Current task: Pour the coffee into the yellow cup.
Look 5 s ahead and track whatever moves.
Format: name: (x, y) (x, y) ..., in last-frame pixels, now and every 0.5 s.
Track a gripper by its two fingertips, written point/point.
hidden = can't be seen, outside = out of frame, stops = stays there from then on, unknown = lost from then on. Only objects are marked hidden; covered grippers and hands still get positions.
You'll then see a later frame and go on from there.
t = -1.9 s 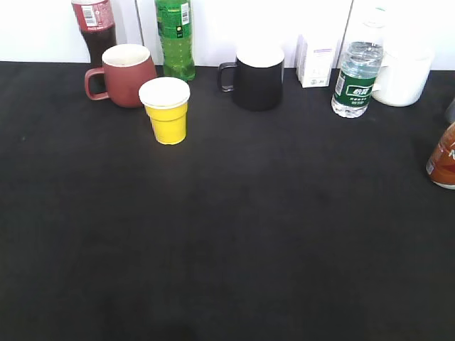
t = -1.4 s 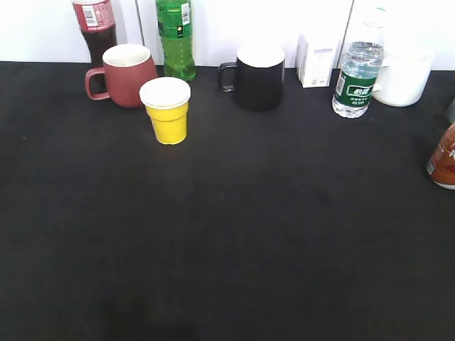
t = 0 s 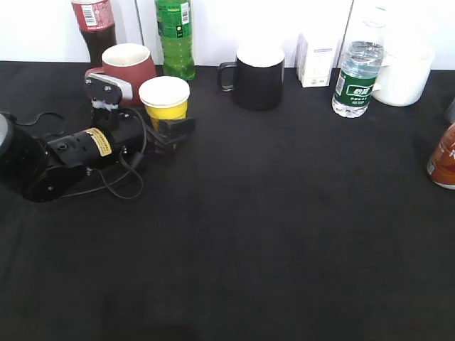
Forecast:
yellow paper cup: (166, 109) (186, 108) (205, 113) (206, 114) (206, 114) (206, 114) (206, 114) (212, 117) (267, 127) (341, 134) (355, 130)
brown Nescafe coffee bottle: (452, 144) (452, 144) (452, 144) (452, 144) (452, 144) (452, 144) (453, 141) (441, 119) (431, 74) (429, 34) (428, 33)
robot's left gripper: (168, 117)/(192, 126) (188, 111)/(205, 124) (215, 123)/(227, 142) (217, 125)/(229, 144) (217, 125)/(229, 144) (217, 125)/(229, 144) (217, 125)/(229, 144) (217, 125)/(229, 144) (276, 159)/(287, 184) (335, 128)/(350, 156) (354, 141)/(370, 172)
robot's right gripper: outside outside outside outside outside (443, 205)/outside (424, 147)/outside (430, 138)/outside (392, 80)/(431, 62) (399, 41)/outside (406, 52)/(429, 4)

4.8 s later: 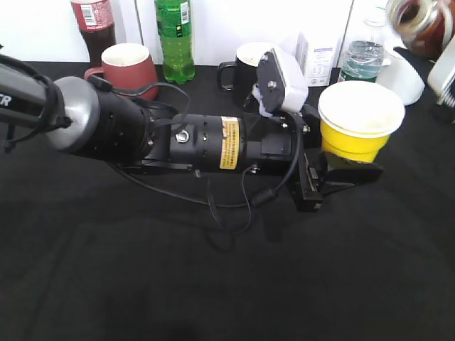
yellow paper cup: (358, 129) (353, 131) (352, 131) (352, 131) (352, 131) (352, 131) (331, 120) (294, 101) (256, 82) (196, 76) (142, 95)
robot's left gripper: (356, 141)/(372, 172) (349, 143)/(366, 173) (348, 142)/(364, 172) (348, 142)/(364, 172) (348, 142)/(364, 171) (348, 143)/(364, 171) (348, 143)/(364, 171) (348, 144)/(364, 171) (308, 118)/(324, 140) (198, 90)/(212, 103) (140, 103)/(161, 111)
robot's right gripper: (402, 45)/outside (408, 52)/(429, 3) (412, 49)/(430, 1) (415, 47)/outside (416, 47)/outside (421, 43)/outside (423, 43)/outside (414, 52)/(432, 4) (397, 46)/(434, 29) (397, 46)/(434, 29) (398, 36)/(435, 20)

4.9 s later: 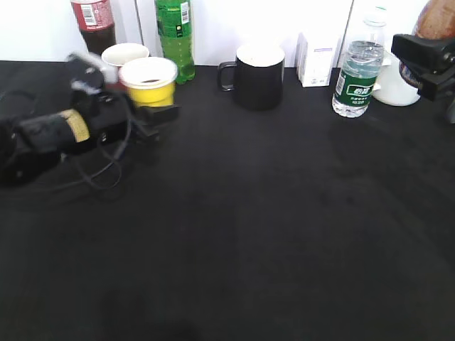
yellow paper cup: (150, 91) (119, 109) stops
brown Nescafe coffee bottle: (434, 33) (432, 24) (438, 40) (436, 60) (425, 86) (416, 107) stops
robot's left gripper: (157, 100)/(175, 110) (123, 117)/(145, 123) (108, 129)/(140, 137) (74, 82)/(109, 100) (76, 81)/(110, 99) (82, 164)/(117, 174) outside outside stops
robot's right gripper: (398, 42)/(436, 26) (397, 29)/(434, 14) (398, 28)/(435, 13) (390, 102)/(424, 98) (381, 135)/(420, 134) (425, 166)/outside outside outside stops

